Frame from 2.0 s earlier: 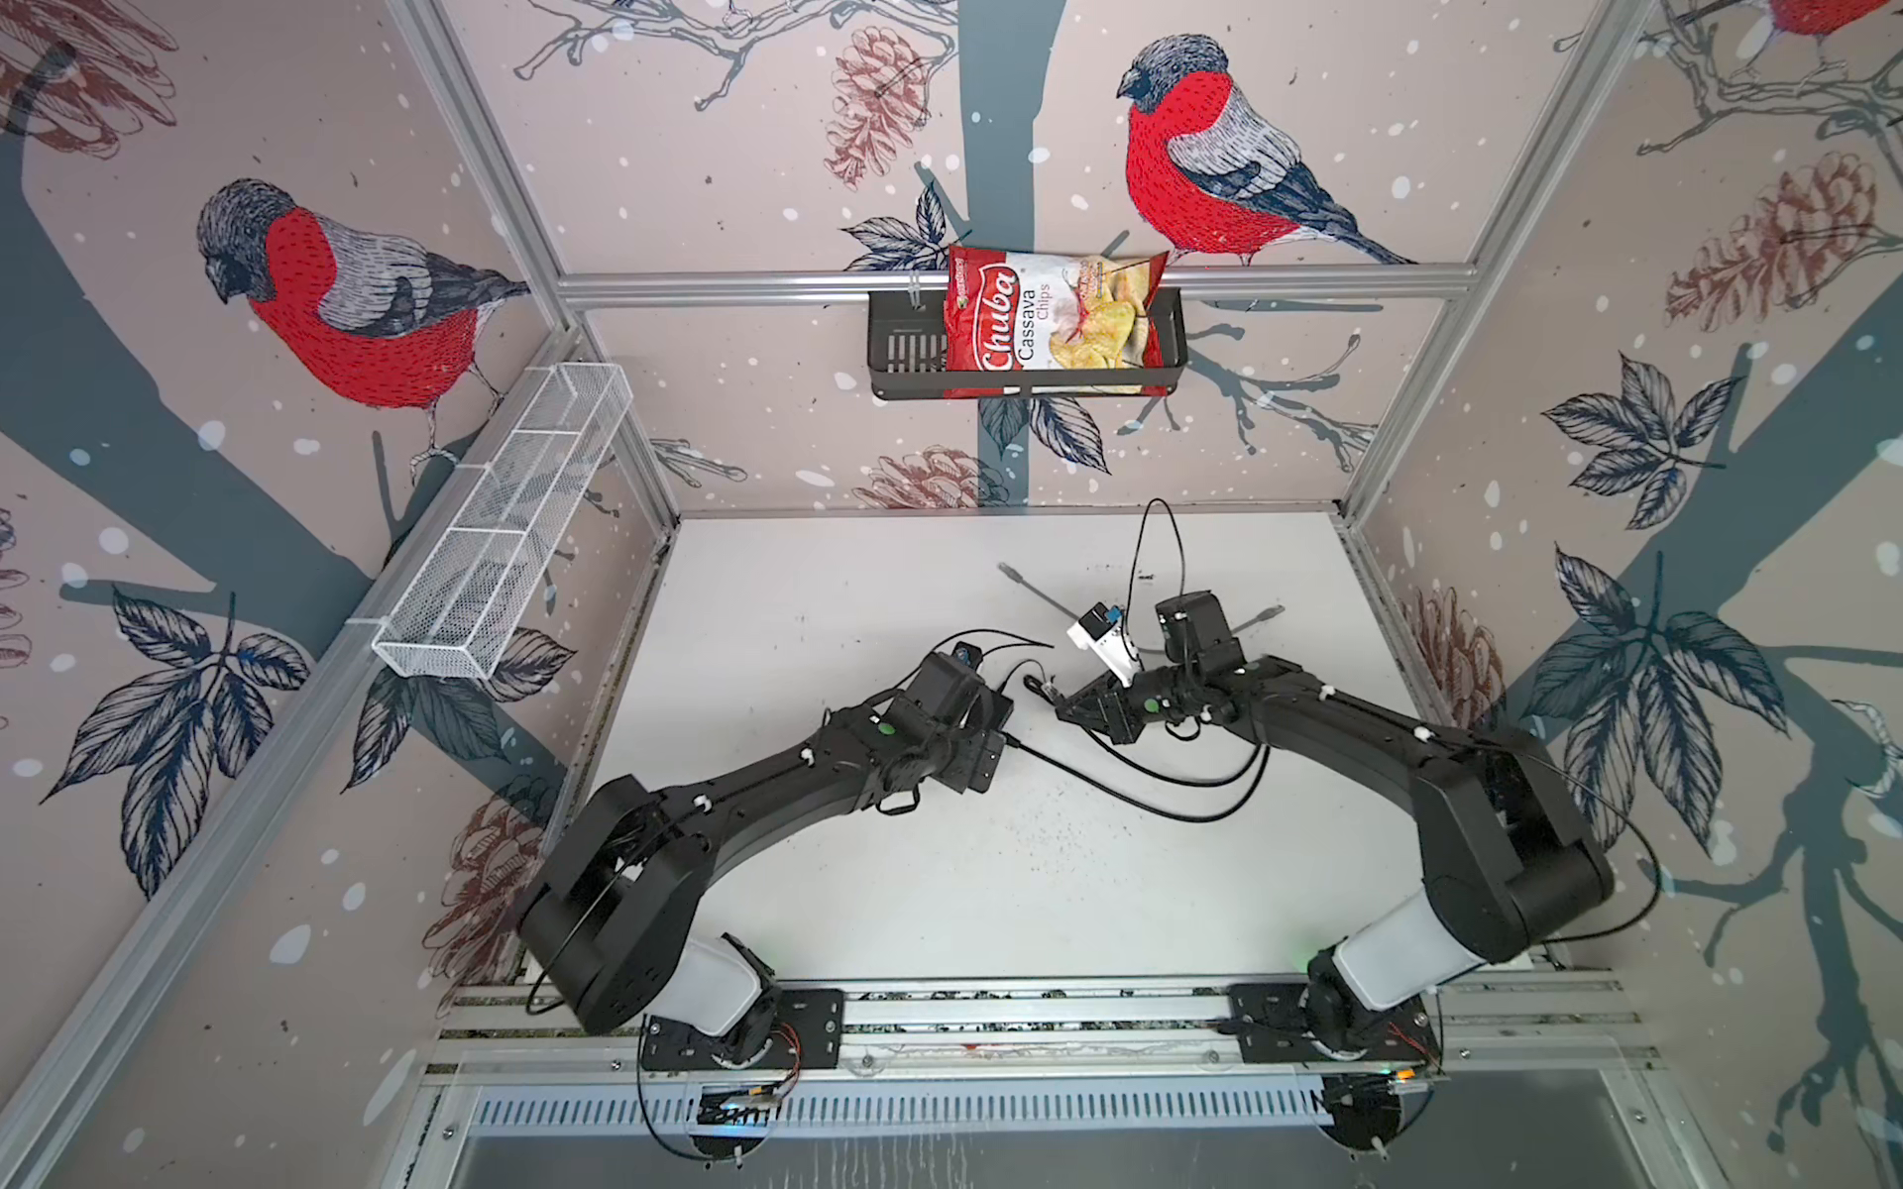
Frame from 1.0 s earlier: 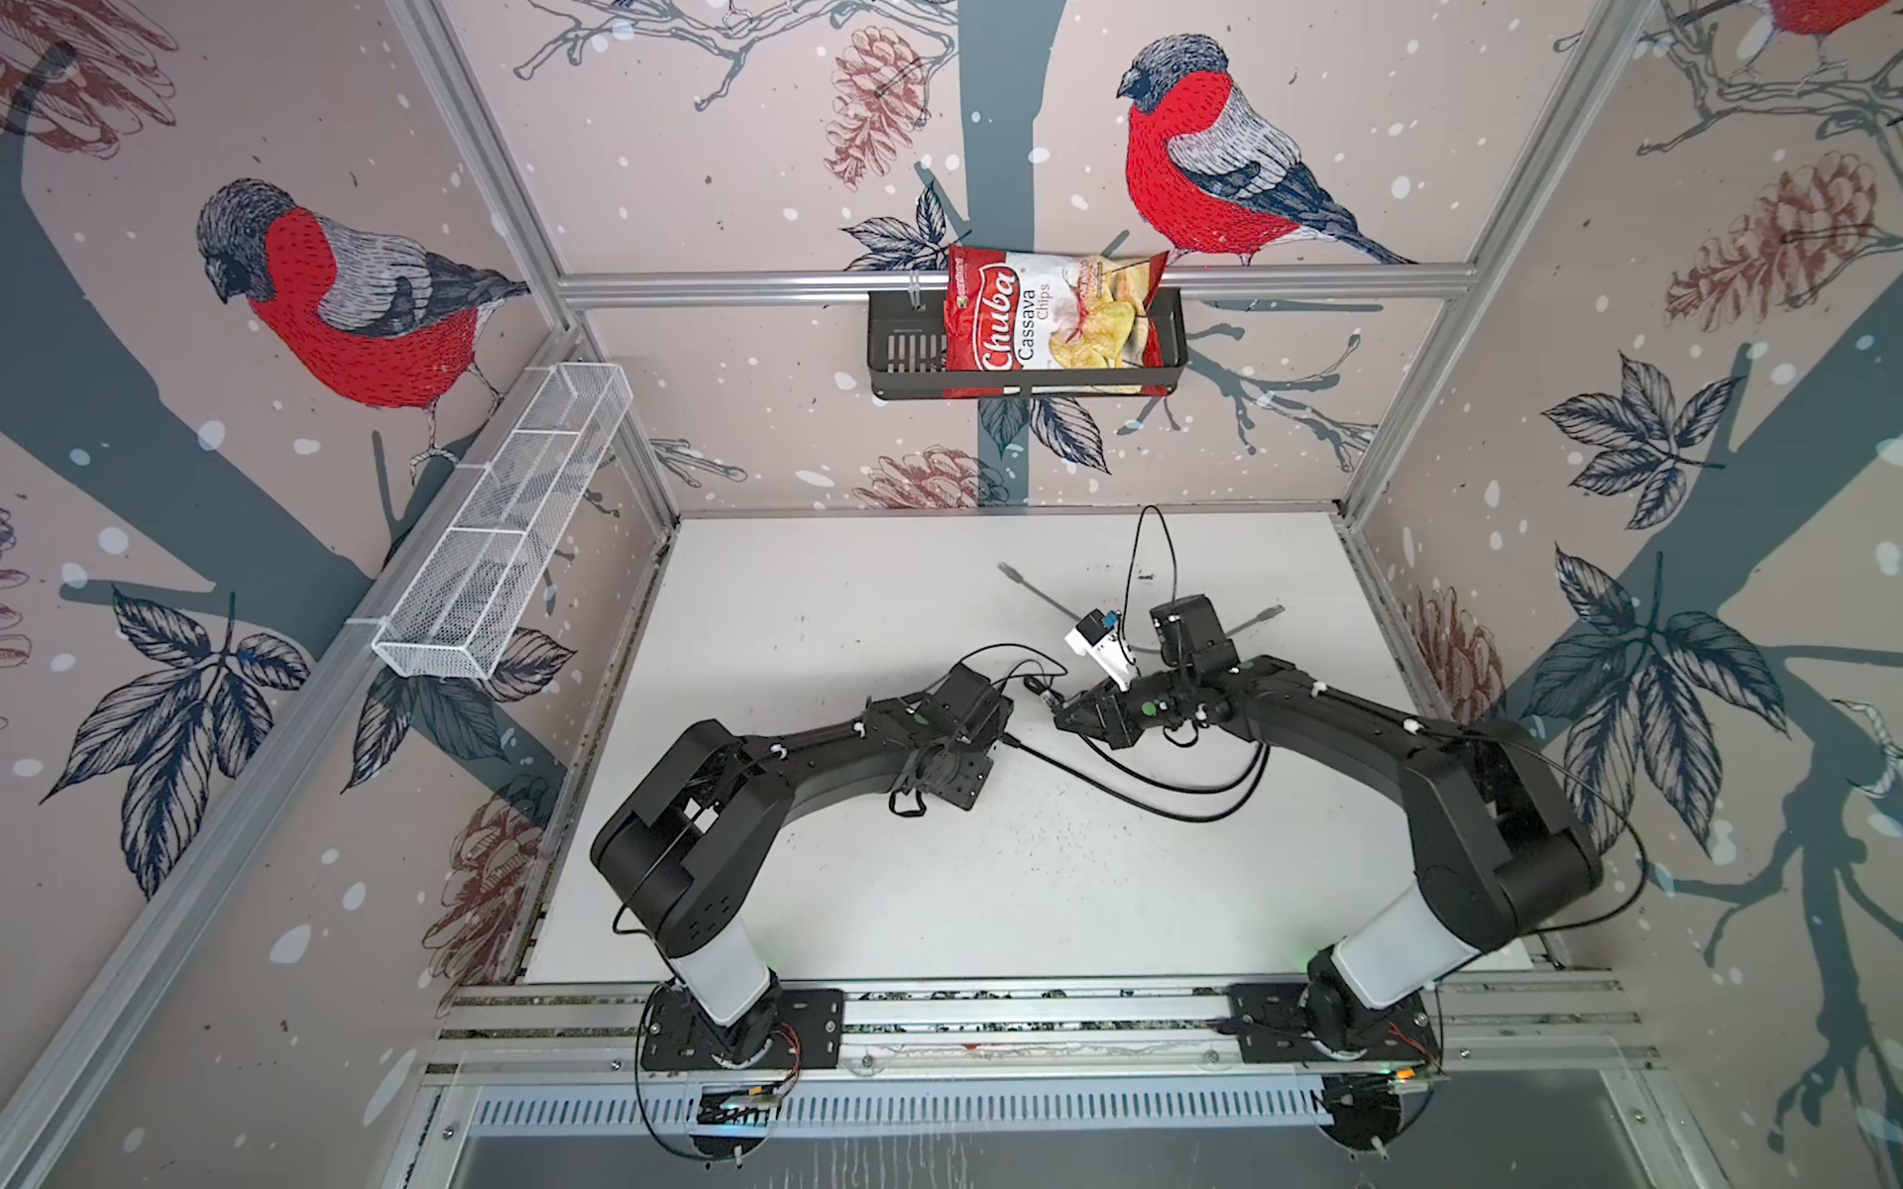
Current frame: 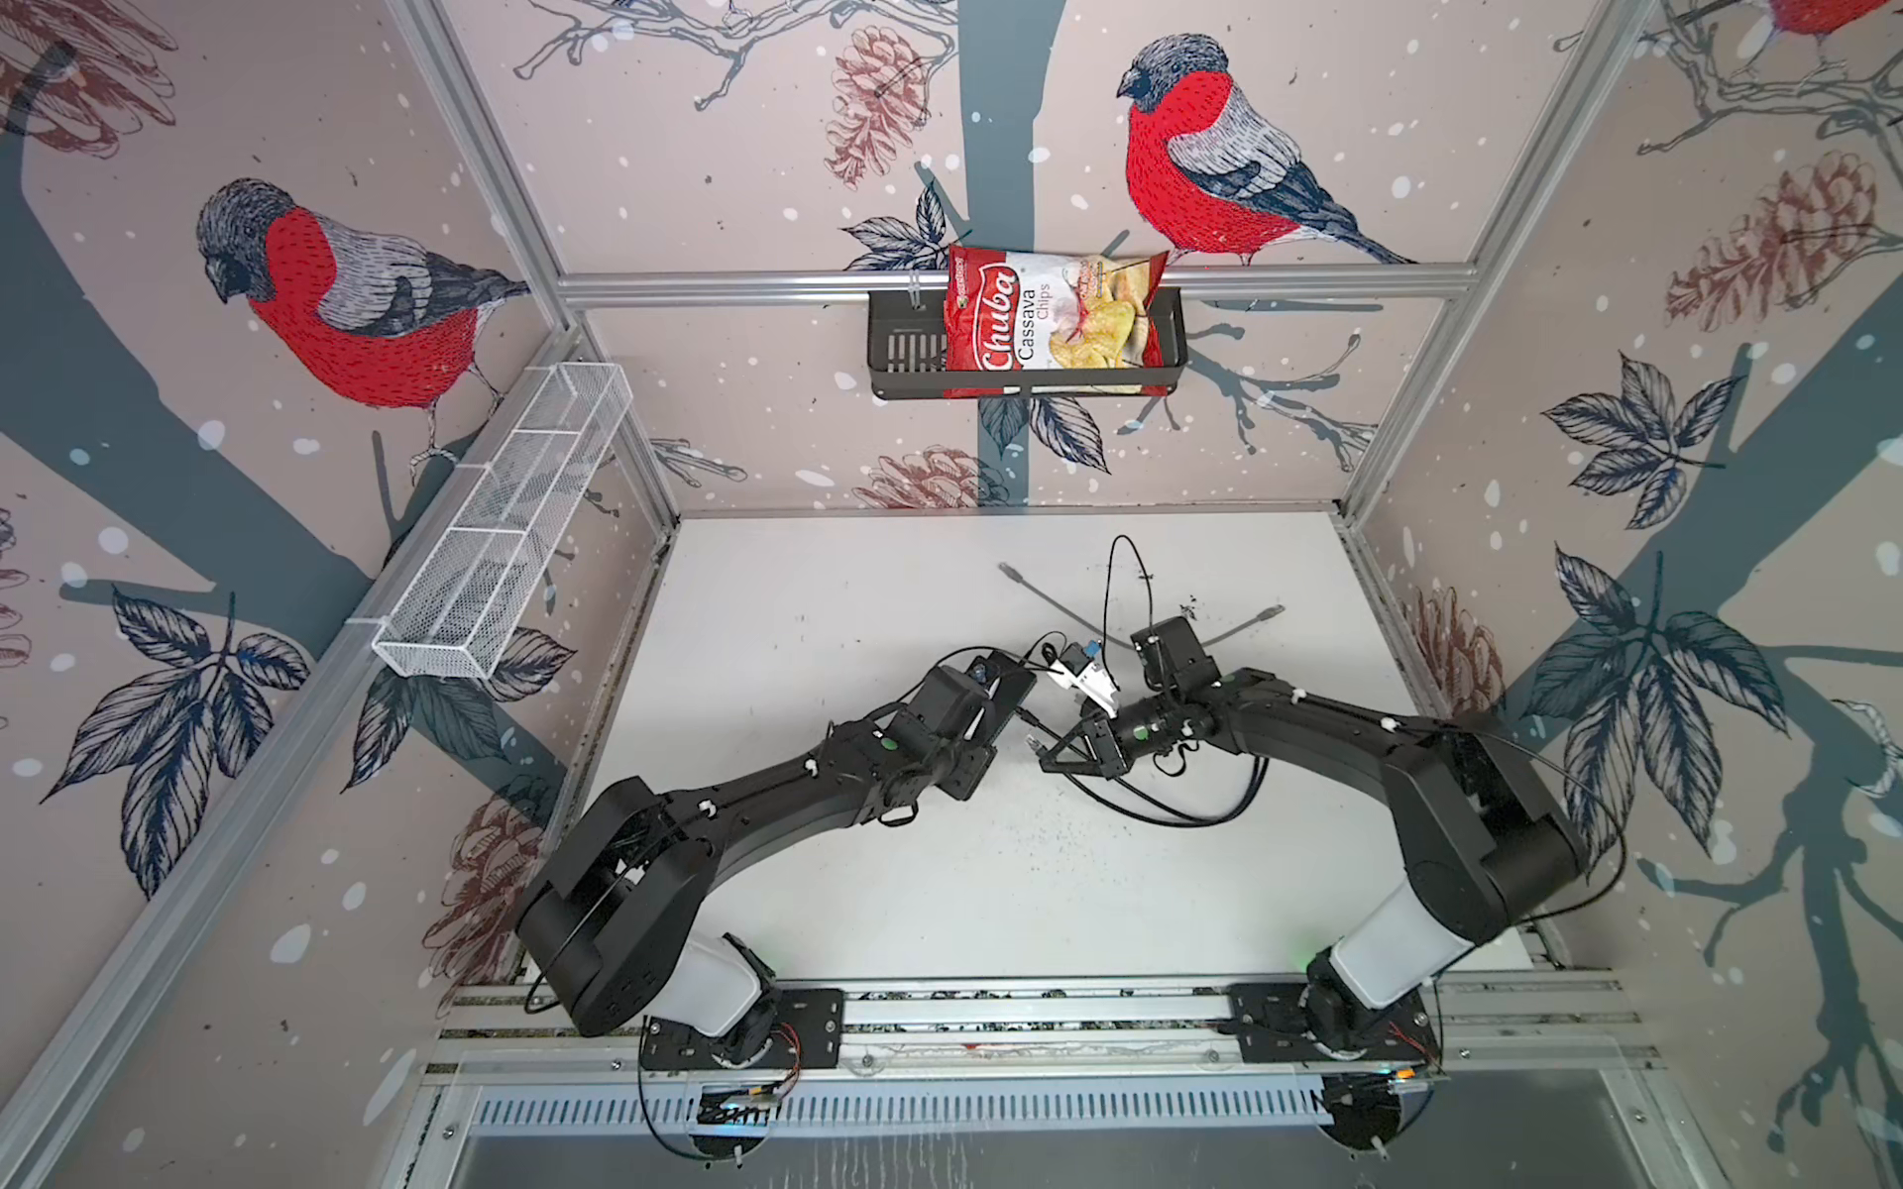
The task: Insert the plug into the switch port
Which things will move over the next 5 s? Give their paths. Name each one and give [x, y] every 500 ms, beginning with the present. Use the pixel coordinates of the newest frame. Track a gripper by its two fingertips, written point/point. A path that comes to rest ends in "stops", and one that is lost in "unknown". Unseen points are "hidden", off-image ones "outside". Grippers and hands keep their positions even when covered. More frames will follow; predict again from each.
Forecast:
black network switch: [990, 704] [997, 696] [999, 696] [999, 696] [1001, 693] [1003, 689] [1013, 679] [1014, 678] [1005, 704] [993, 746] [993, 746]
black ethernet cable: [1171, 820] [1171, 826] [1171, 826] [1171, 826] [1171, 829] [1169, 833] [1156, 858] [1156, 887] [1171, 898] stops
robot's left gripper: [939, 727]/[980, 754] [948, 717]/[988, 750] [950, 719]/[989, 753] [948, 721]/[987, 754] [951, 720]/[991, 753] [954, 716]/[994, 750] [973, 705]/[1012, 741] [974, 696]/[1016, 729] [966, 730]/[1008, 756] [947, 769]/[989, 793] [945, 772]/[988, 795]

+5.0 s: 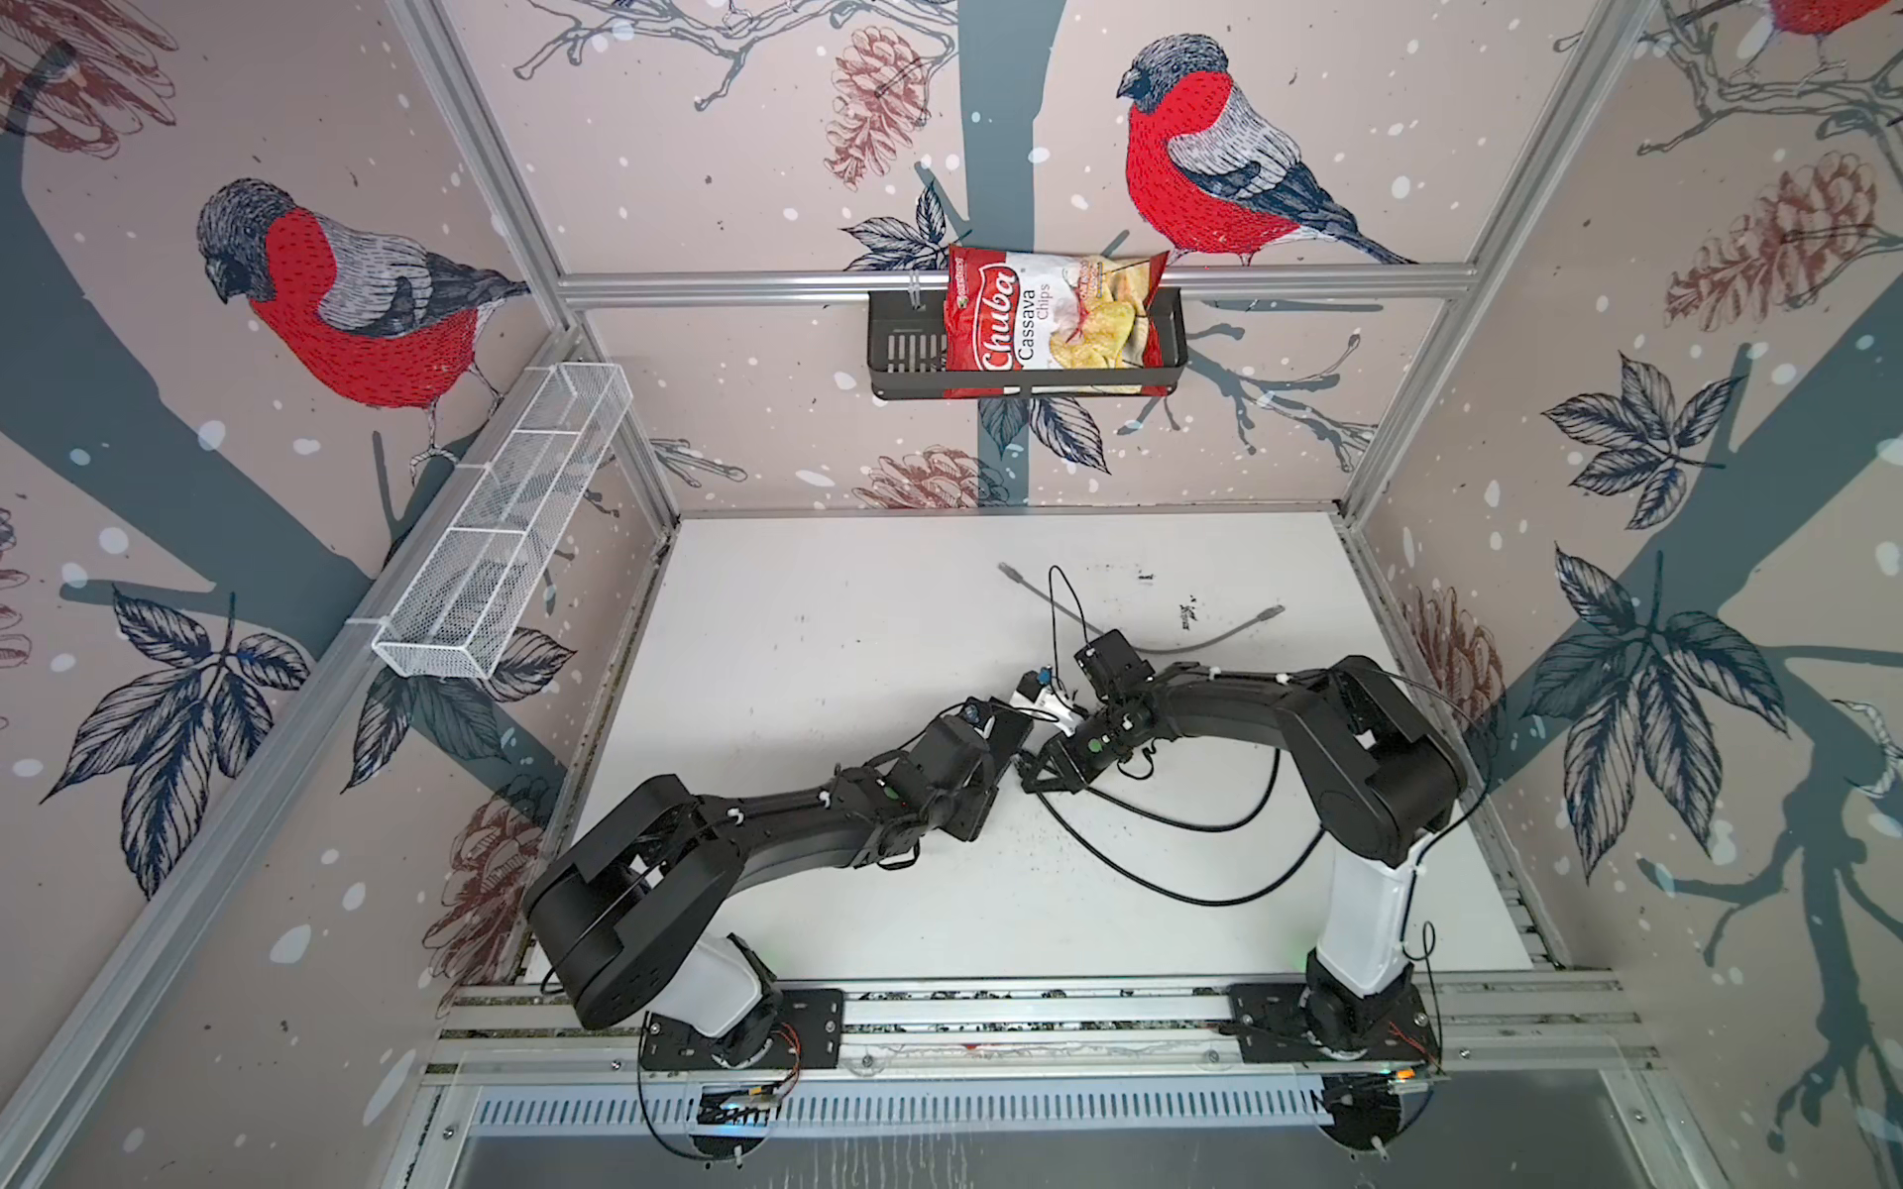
robot's left gripper: [945, 772]/[988, 795] [943, 768]/[986, 791] [944, 769]/[992, 794] [935, 737]/[997, 765] [968, 730]/[1017, 744] [1015, 734]/[1020, 735] [1010, 734]/[1016, 735] [1020, 725]/[1025, 725] stops
robot's right gripper: [1024, 788]/[1027, 786] [1024, 784]/[1026, 782] [1023, 796]/[1025, 794] [1023, 790]/[1025, 788] [1018, 774]/[1019, 771] [1015, 767]/[1017, 763] [1025, 780]/[1034, 763] [1033, 756]/[1046, 739] [1033, 740]/[1046, 722] [1022, 755]/[1034, 738] [1020, 746]/[1027, 738]

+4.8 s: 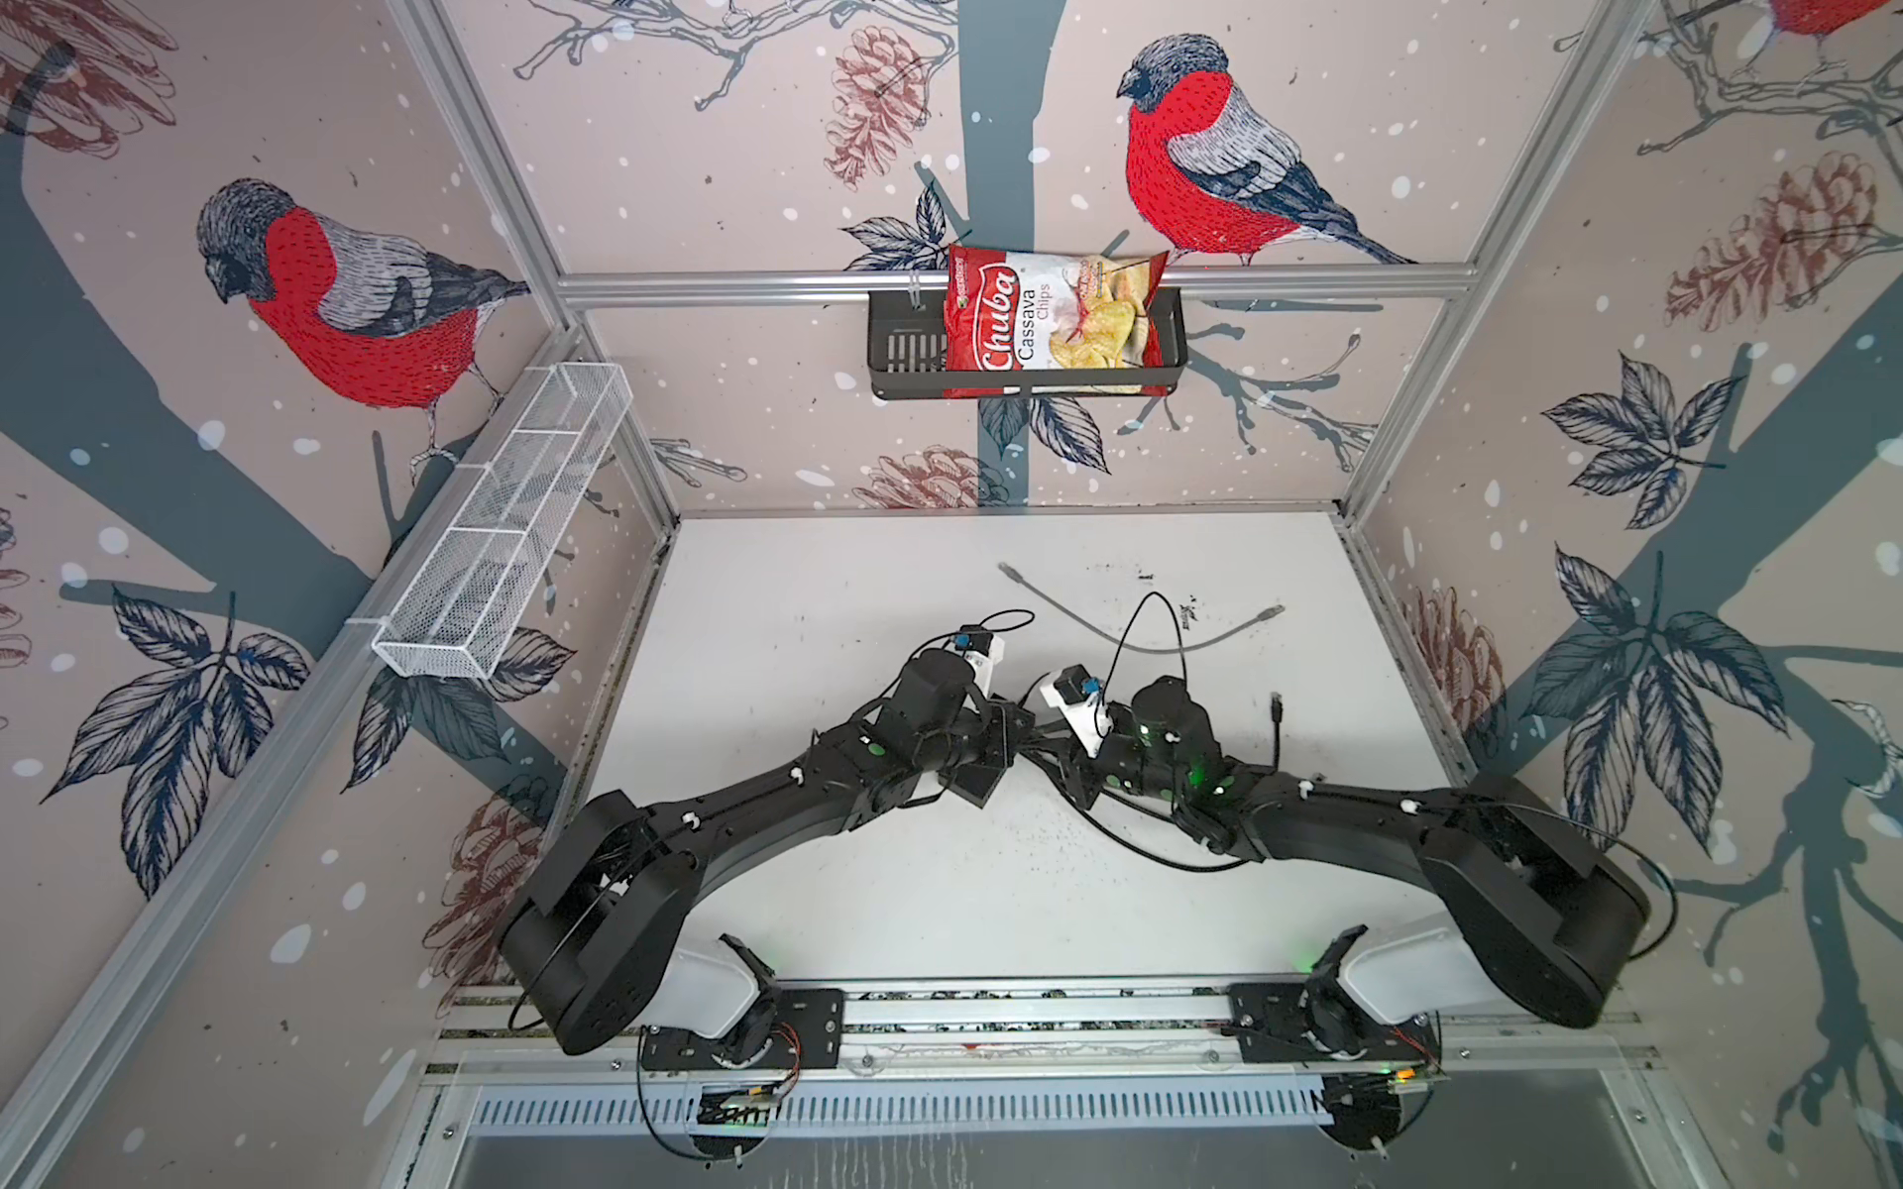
robot's left gripper: [1025, 719]/[1030, 719] [994, 713]/[1041, 717] [910, 701]/[966, 695] [921, 711]/[971, 708] [937, 724]/[972, 722] [953, 724]/[977, 721] [957, 729]/[967, 728] [965, 730]/[967, 730] stops
robot's right gripper: [1020, 748]/[1029, 736] [1023, 744]/[1028, 738] [1034, 773]/[1039, 767] [1025, 804]/[1029, 797] stops

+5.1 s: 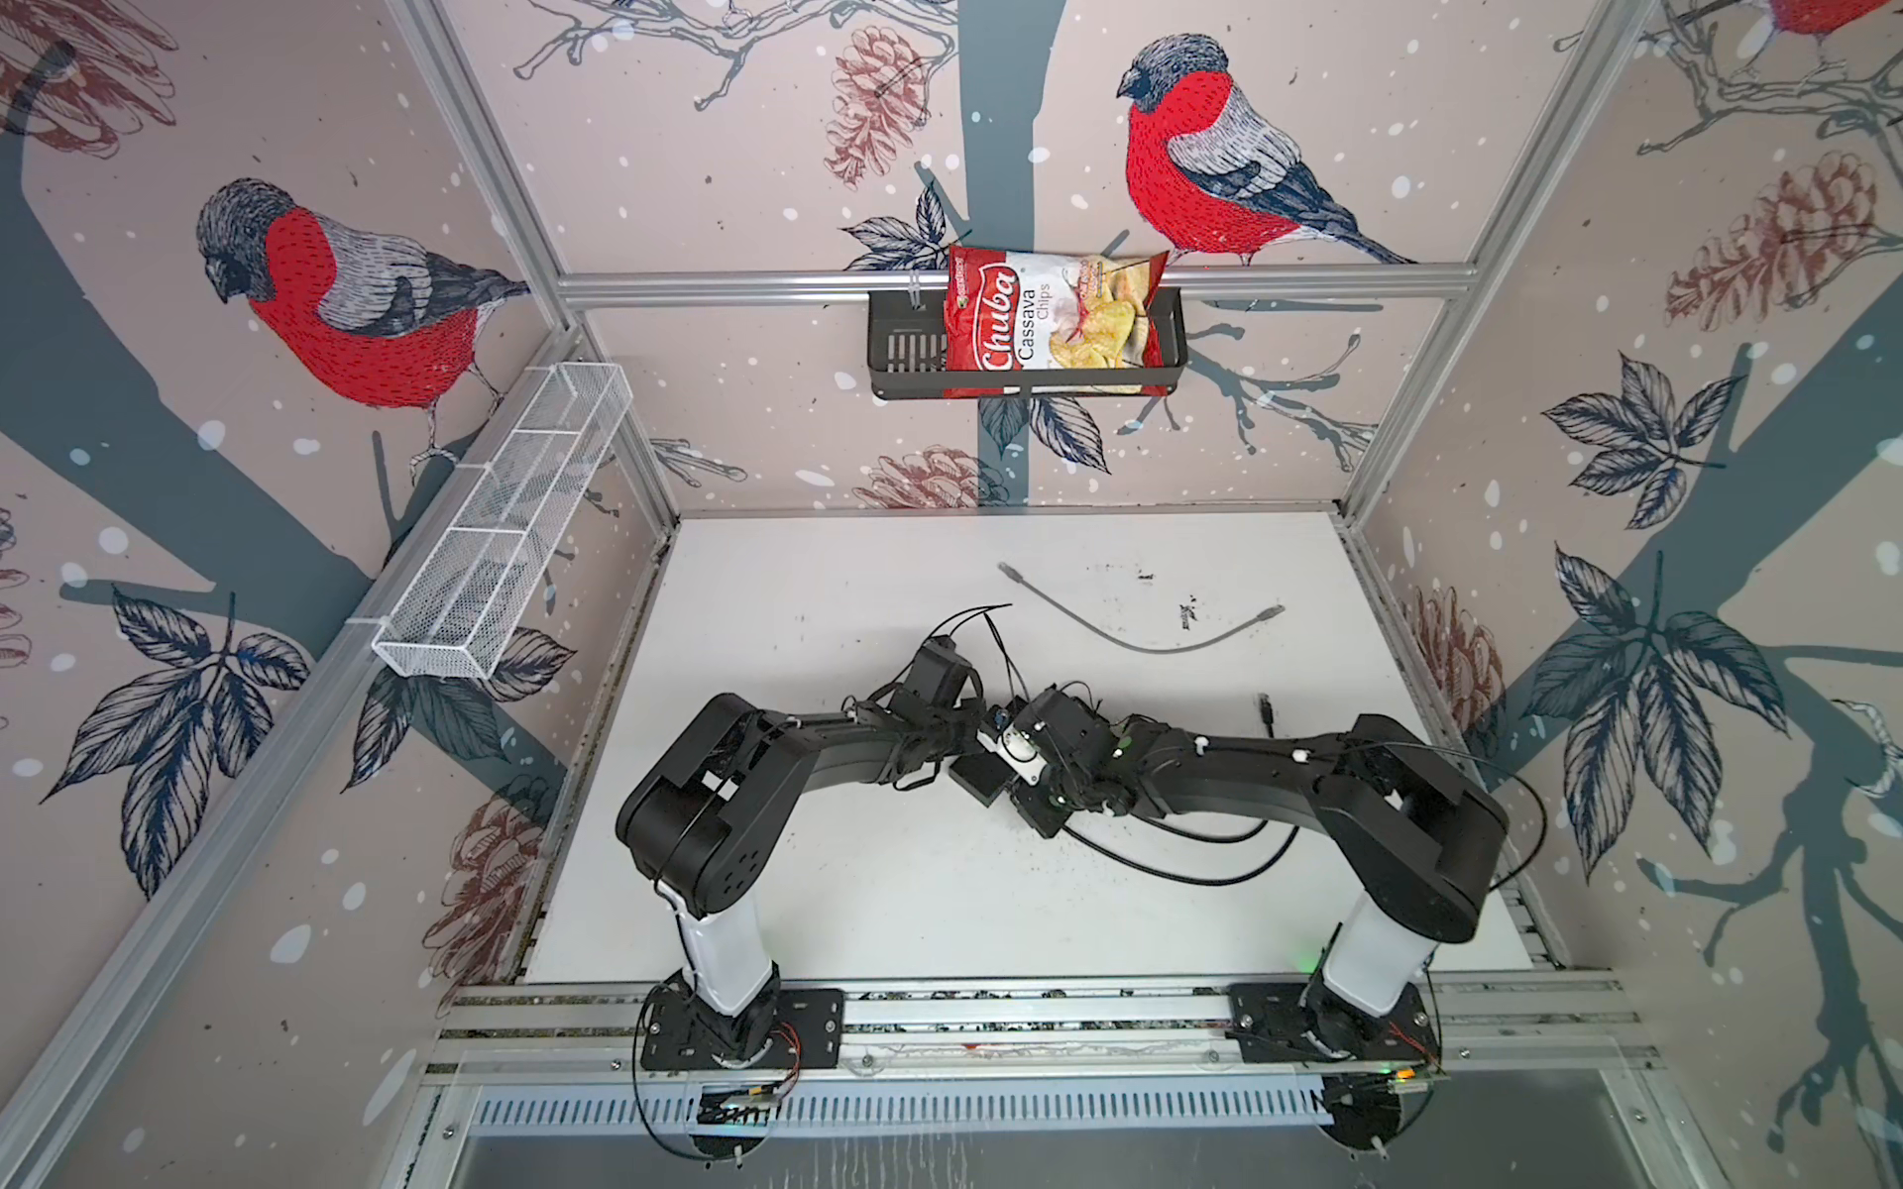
grey ethernet cable: [1136, 645] [1136, 645] [1136, 645] [1136, 645] [1136, 645] [1136, 645] [1136, 645] [1136, 645] [1136, 657] [1148, 675] [1148, 722]
robot's left gripper: [977, 730]/[979, 730] [980, 725]/[982, 725] [976, 724]/[978, 723] [958, 720]/[966, 719] [946, 724]/[970, 722] [923, 673]/[977, 668] [923, 669]/[976, 665] [922, 670]/[975, 666] [921, 669]/[975, 665] [921, 644]/[982, 638] [945, 624]/[999, 617]
robot's right gripper: [1016, 796]/[1021, 790] [1010, 790]/[1016, 785] [1005, 780]/[1015, 771] [1000, 757]/[1016, 742] [1004, 716]/[1021, 702] [1041, 616]/[1059, 607] [1050, 603]/[1065, 594] [1053, 608]/[1063, 601] [1055, 606]/[1057, 604] [1077, 617]/[1078, 616] [1081, 665]/[1083, 663]

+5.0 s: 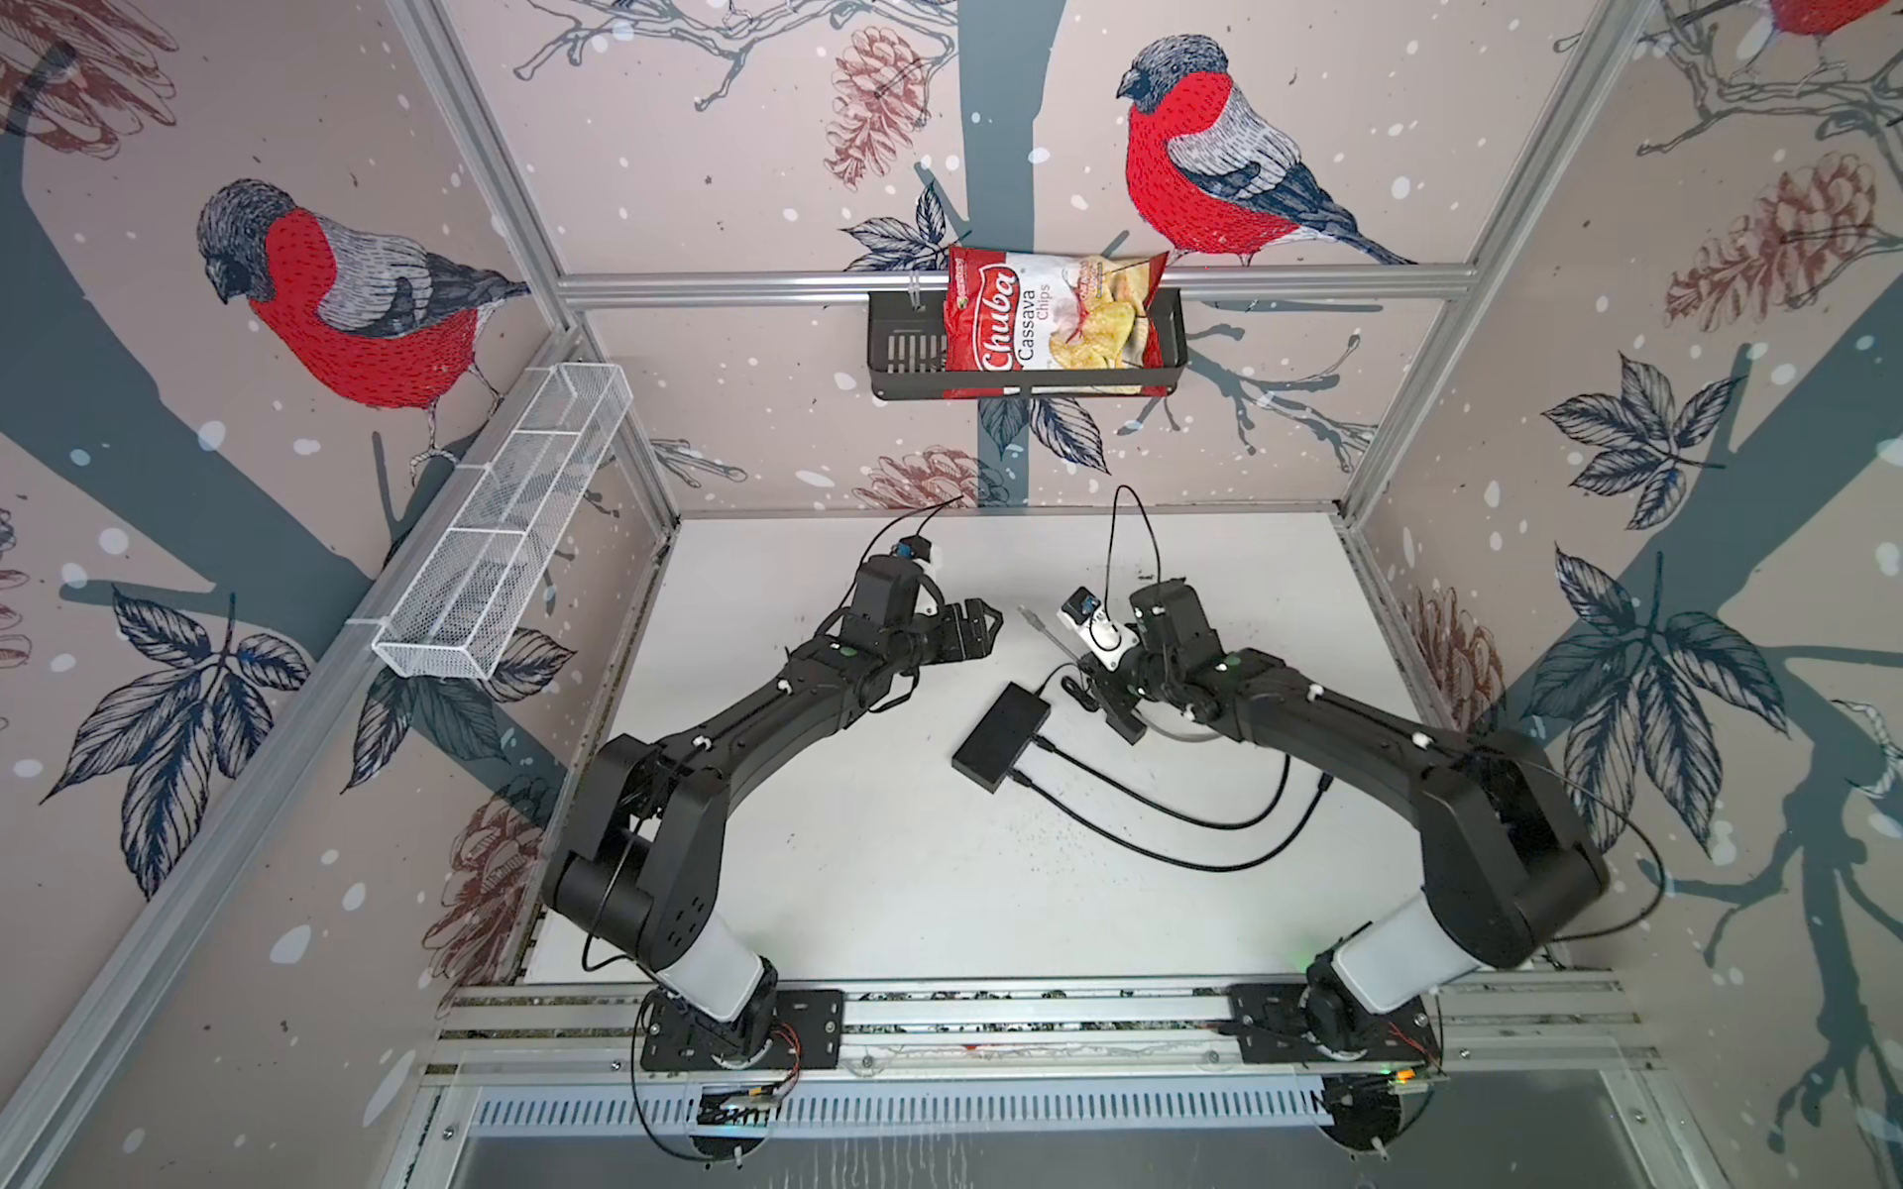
grey ethernet cable: [1148, 722] [1154, 746] [1154, 749] [1155, 752] [1156, 754] [1161, 766] [1166, 779] [1170, 780] stops
robot's left gripper: [945, 624]/[999, 617] [976, 620]/[1022, 613] [1007, 618]/[1036, 615] [1024, 625]/[1033, 624] [1023, 634]/[1031, 633] [1017, 643]/[1032, 641] [1015, 647]/[1030, 645] [979, 660]/[1010, 655] stops
robot's right gripper: [1081, 665]/[1083, 663] [1088, 687]/[1089, 686] [1083, 692]/[1084, 691] [1083, 695]/[1084, 694] [1083, 699]/[1084, 698] [1084, 690]/[1085, 689] [1063, 700]/[1071, 690] [1050, 730]/[1059, 719] [1042, 728]/[1050, 718] stops

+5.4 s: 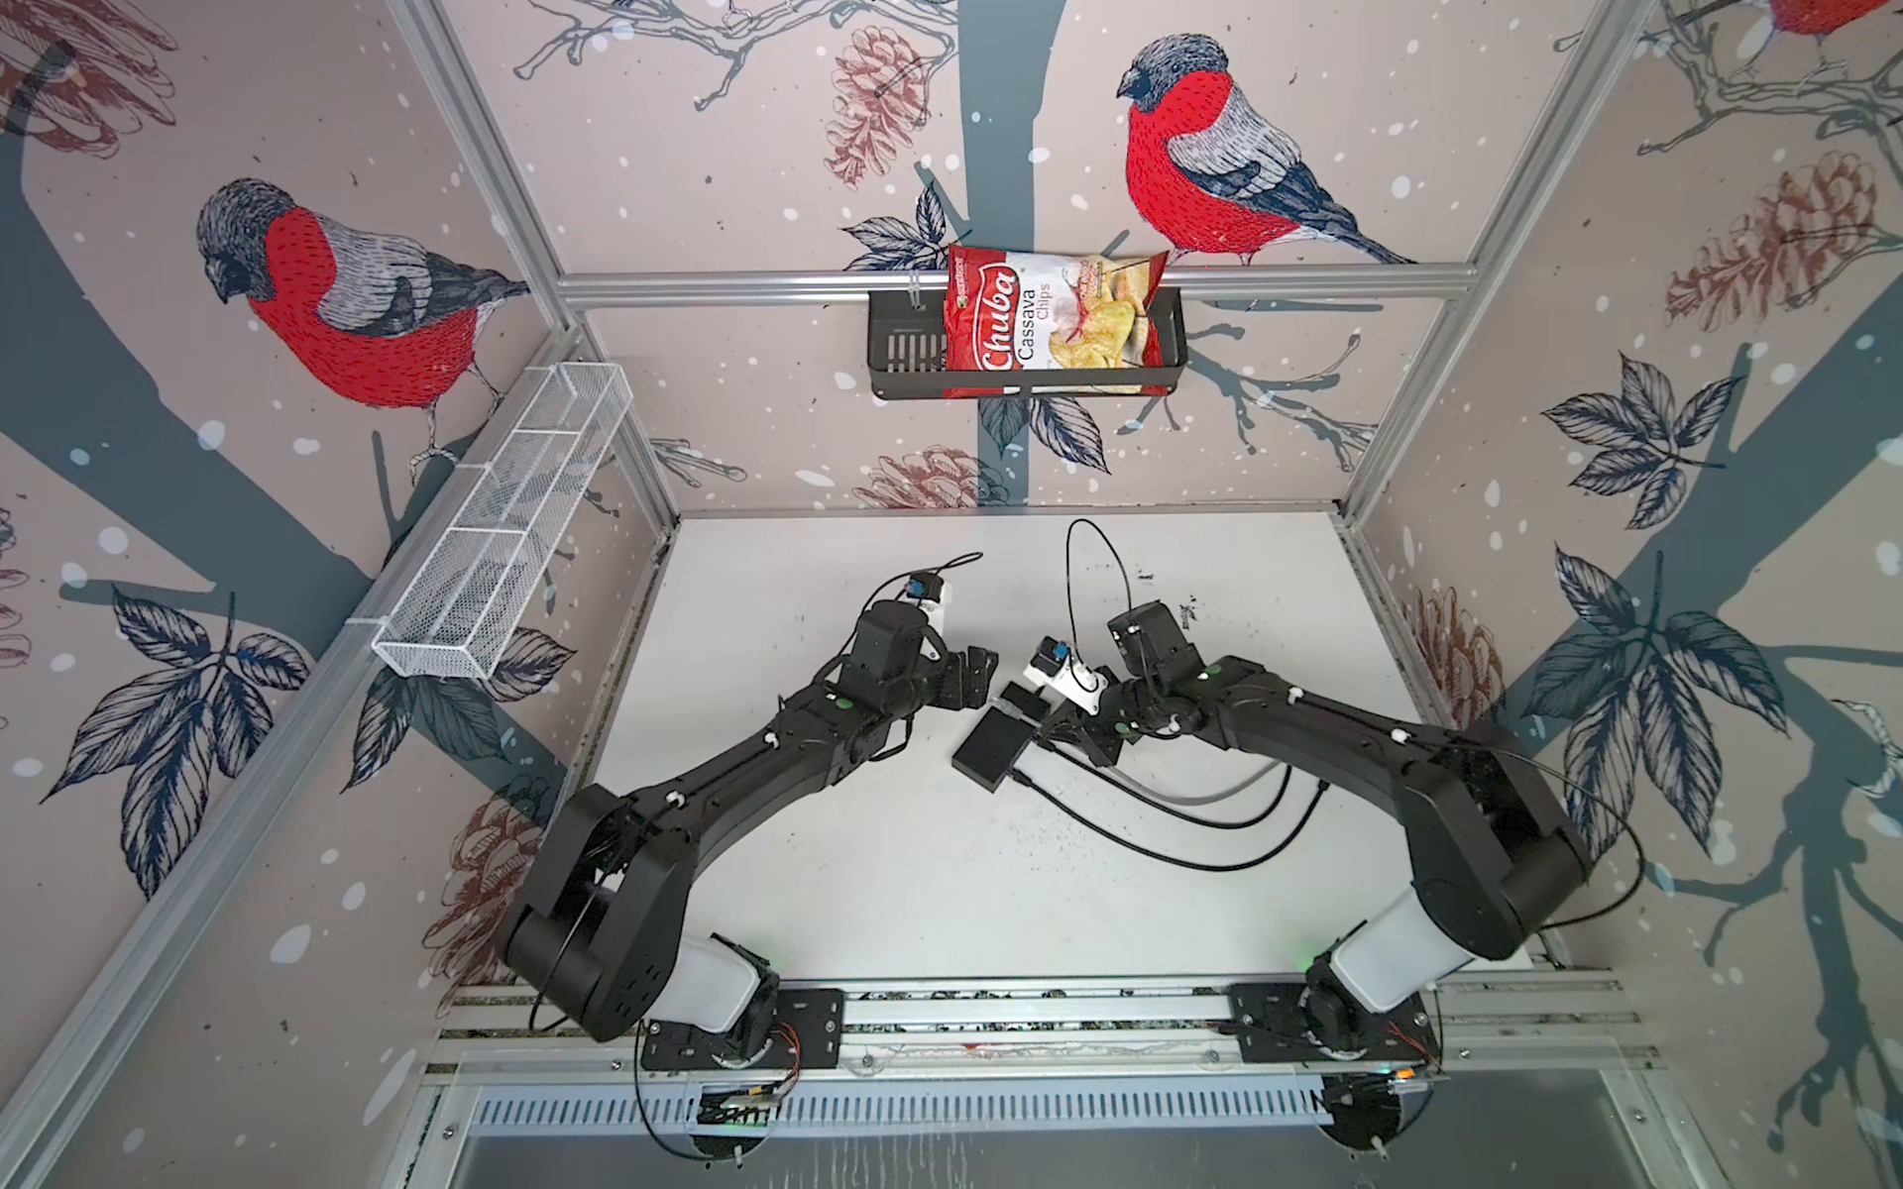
robot's left gripper: [937, 649]/[995, 657] [920, 666]/[971, 721] [969, 685]/[990, 758] [992, 685]/[999, 741] [996, 707]/[997, 730] [997, 721]/[997, 731] [1004, 717]/[1005, 726] [1008, 718]/[1009, 729] [1008, 721]/[1008, 731] stops
robot's right gripper: [1044, 732]/[1045, 730] [1053, 727]/[1054, 725] [1052, 737]/[1052, 734] [1049, 744]/[1050, 742] [1049, 749]/[1049, 747] [1048, 751]/[1050, 746] [1058, 741]/[1065, 722] [1055, 732]/[1091, 666] [1103, 689]/[1164, 642] [1068, 757]/[1094, 707] [1047, 755]/[1058, 721]

